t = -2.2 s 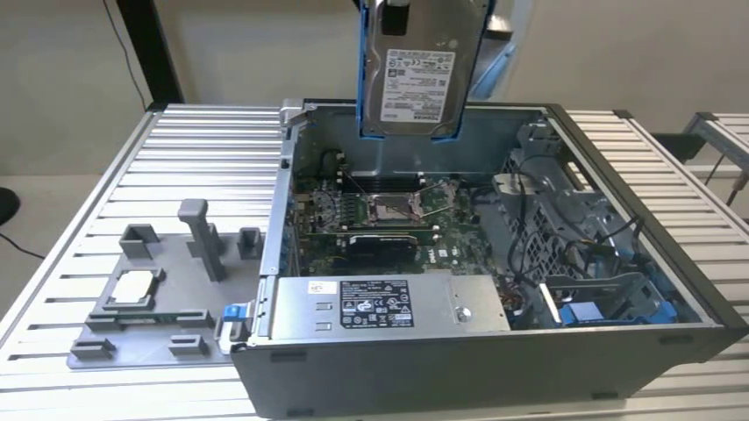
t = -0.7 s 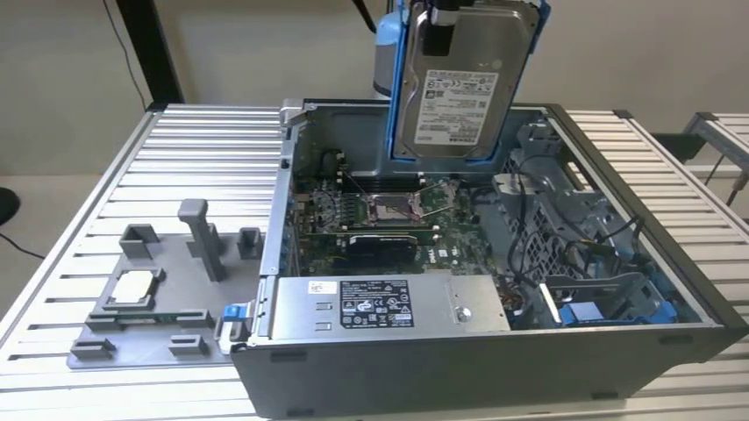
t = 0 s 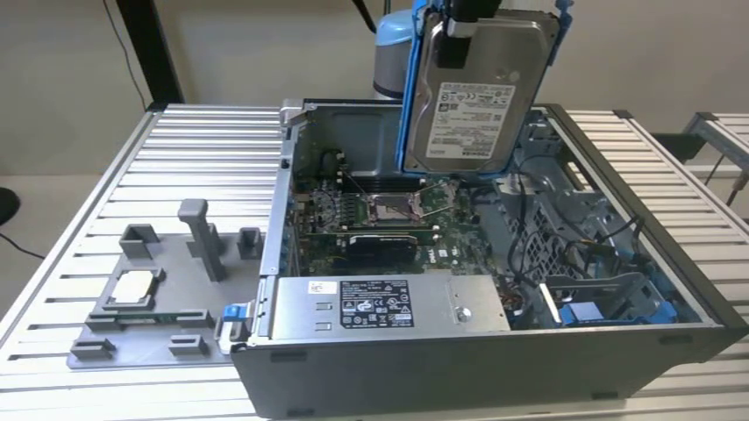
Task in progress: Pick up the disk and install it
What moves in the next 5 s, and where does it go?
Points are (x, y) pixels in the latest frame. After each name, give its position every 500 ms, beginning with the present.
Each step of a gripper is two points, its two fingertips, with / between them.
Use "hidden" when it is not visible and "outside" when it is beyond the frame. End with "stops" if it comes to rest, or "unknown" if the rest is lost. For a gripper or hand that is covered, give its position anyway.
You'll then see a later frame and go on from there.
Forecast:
hard drive in blue caddy: (481, 89) (492, 98) (504, 108) (516, 117) (530, 124) (546, 130) (565, 133) (596, 140) (627, 145) (655, 154) (679, 160)
gripper: (450, 57)/(450, 57) (463, 67)/(463, 67) (475, 76)/(475, 76) (487, 84)/(487, 84) (499, 94)/(499, 94) (511, 97)/(511, 97) (535, 101)/(535, 101) (568, 107)/(568, 107) (602, 112)/(602, 112) (635, 119)/(635, 119) (659, 125)/(659, 125)

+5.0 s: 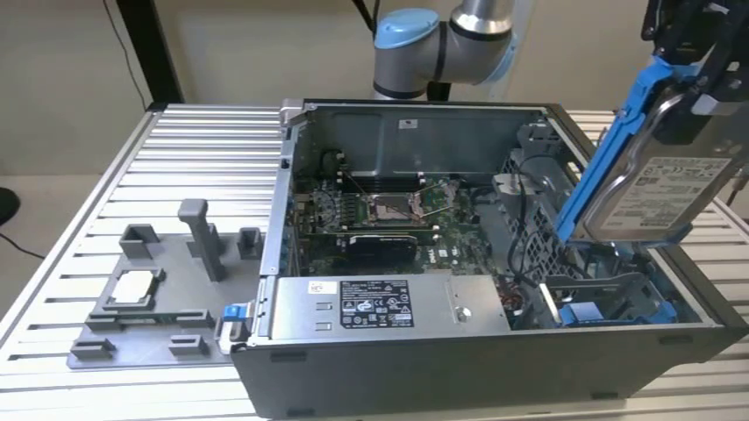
hard drive in blue caddy: (679, 160) (692, 165) (701, 168) (704, 169) (706, 170) (704, 174) (699, 178) (697, 180) (695, 182) stops
gripper: (659, 125)/(659, 125) (675, 130)/(675, 130) (689, 135)/(689, 135) (690, 135)/(690, 135) (690, 136)/(690, 136) (686, 141)/(686, 141) (683, 146)/(683, 146) (681, 148)/(681, 148) (681, 149)/(681, 149) (679, 152)/(679, 152) (677, 154)/(677, 154)

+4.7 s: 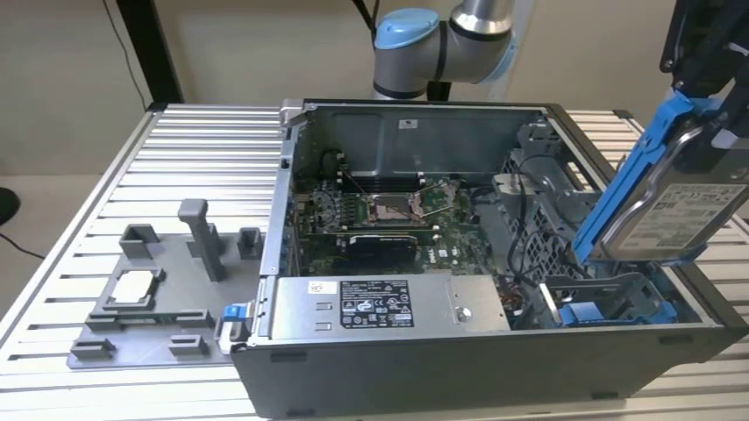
hard drive in blue caddy: (692, 185) (691, 186) (689, 189) (687, 192) (684, 196) (681, 199) (679, 202) stops
gripper: (678, 153)/(678, 153) (677, 154)/(677, 154) (675, 157)/(675, 157) (670, 164)/(670, 164) (665, 170)/(665, 170) stops

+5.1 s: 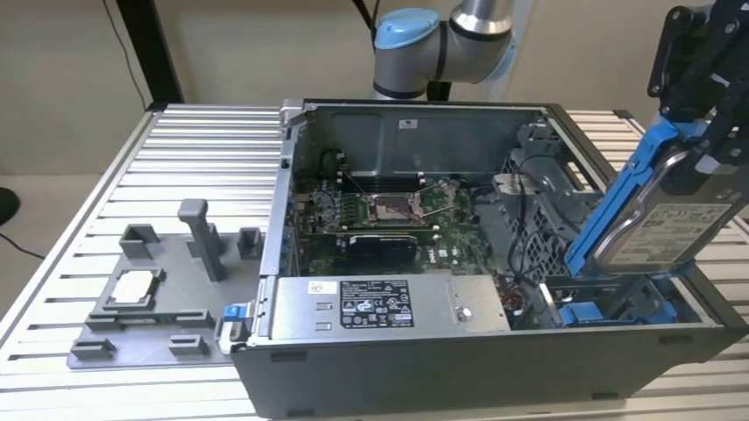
hard drive in blue caddy: (679, 206) (677, 207) (675, 209) (673, 210) (671, 212) (665, 218) (660, 223) (654, 229) (649, 236) (645, 240) (640, 246)
gripper: (666, 174)/(666, 174) (664, 172)/(664, 172) (663, 173)/(663, 173) (660, 176)/(660, 176) (657, 181)/(657, 181) (652, 187)/(652, 187) (648, 193)/(648, 193) (643, 200)/(643, 200) (637, 207)/(637, 207) (633, 213)/(633, 213) (629, 219)/(629, 219)

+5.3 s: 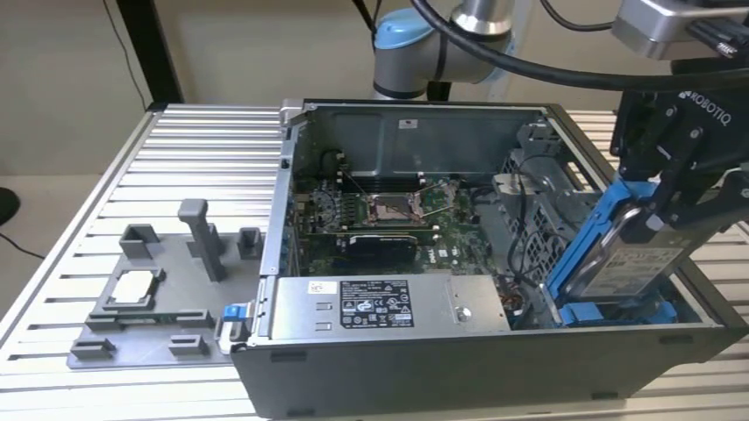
hard drive in blue caddy: (638, 249) (634, 254) (632, 257) (632, 257) (625, 267) (606, 291) (588, 314) (570, 338) stops
gripper: (626, 222)/(626, 222) (622, 228)/(622, 228) (620, 231)/(620, 231) (620, 231)/(620, 231) (614, 216)/(633, 241) (603, 187)/(659, 261) (603, 187)/(659, 261) (602, 187)/(658, 261) (600, 193)/(654, 267) (601, 199)/(654, 272) (601, 201)/(649, 275)

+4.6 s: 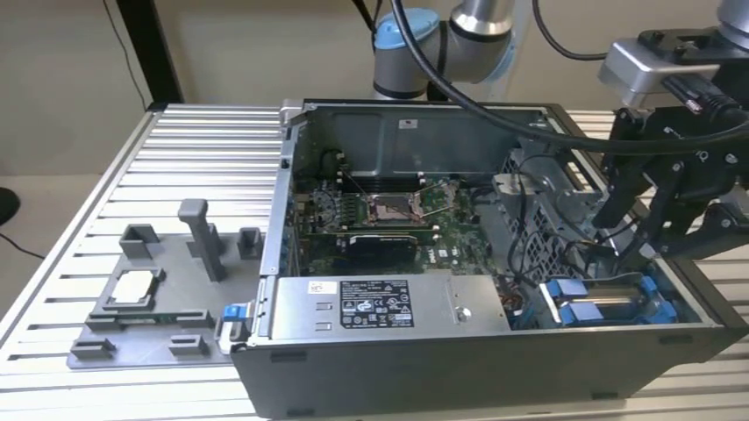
gripper: (602, 199)/(654, 273) (600, 201)/(648, 275) (597, 202)/(640, 275) (596, 202)/(636, 275) (595, 202)/(636, 275) (593, 202)/(632, 275) (588, 204)/(625, 275) (584, 206)/(618, 276) (582, 212)/(613, 281) (581, 212)/(608, 281) (581, 206)/(605, 275)

